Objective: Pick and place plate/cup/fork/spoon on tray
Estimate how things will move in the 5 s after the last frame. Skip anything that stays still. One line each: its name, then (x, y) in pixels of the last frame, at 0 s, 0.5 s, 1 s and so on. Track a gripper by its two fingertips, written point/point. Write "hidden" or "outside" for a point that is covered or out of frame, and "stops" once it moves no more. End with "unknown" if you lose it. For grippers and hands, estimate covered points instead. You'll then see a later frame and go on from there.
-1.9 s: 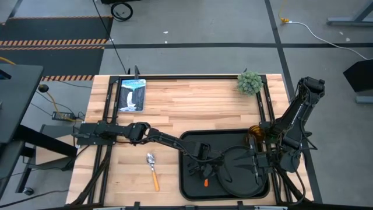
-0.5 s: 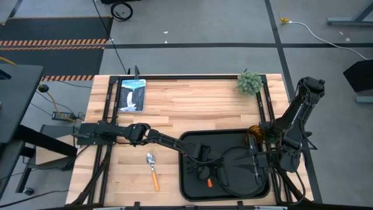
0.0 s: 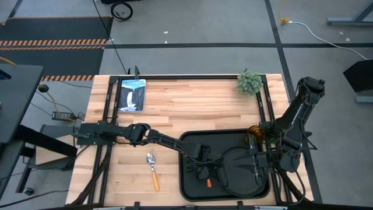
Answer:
spoon with orange handle: (153, 172) (153, 172) (153, 172) (153, 172) (153, 172) (153, 172) (153, 172) (153, 172) (156, 172) (169, 170) (189, 166)
left gripper: (211, 171)/(202, 172) (209, 170)/(200, 171) (198, 170)/(189, 171) (177, 177)/(168, 179) (158, 182)/(149, 187) (152, 180)/(143, 186) (156, 176)/(147, 181) (157, 173)/(150, 177) (157, 174)/(154, 176) (171, 173)/(167, 175) (191, 170)/(187, 172)
right gripper: (233, 166)/(233, 159) (233, 166)/(233, 159) (233, 166)/(233, 159) (233, 166)/(233, 160) (234, 168)/(233, 162) (235, 169)/(233, 163) (235, 169)/(233, 163) (235, 169)/(233, 163) (235, 169)/(233, 163) (235, 170)/(233, 164) (237, 174)/(234, 168)

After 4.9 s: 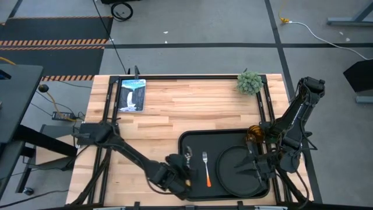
left gripper: (190, 170)/(186, 172) (193, 170)/(189, 172) (195, 171)/(190, 173) (196, 170)/(188, 175) (204, 169)/(196, 174) (216, 165)/(211, 173) (223, 156)/(221, 162) (211, 171)/(210, 174) (186, 160)/(185, 162) (162, 149)/(161, 151) (148, 143)/(147, 144)
right gripper: (236, 173)/(234, 167) (239, 177)/(237, 172) (242, 180)/(240, 175) (244, 173)/(242, 167) (243, 148)/(242, 143) (240, 138)/(239, 136) (231, 128)/(231, 127) (230, 125)/(230, 124) stops

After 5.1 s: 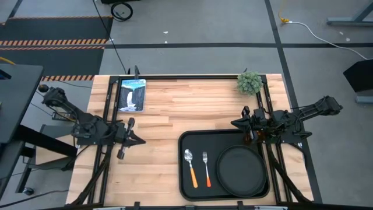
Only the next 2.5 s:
left gripper: (146, 142)/(145, 143) (139, 153)/(138, 155) (140, 153)/(139, 155) (140, 150)/(139, 152) stops

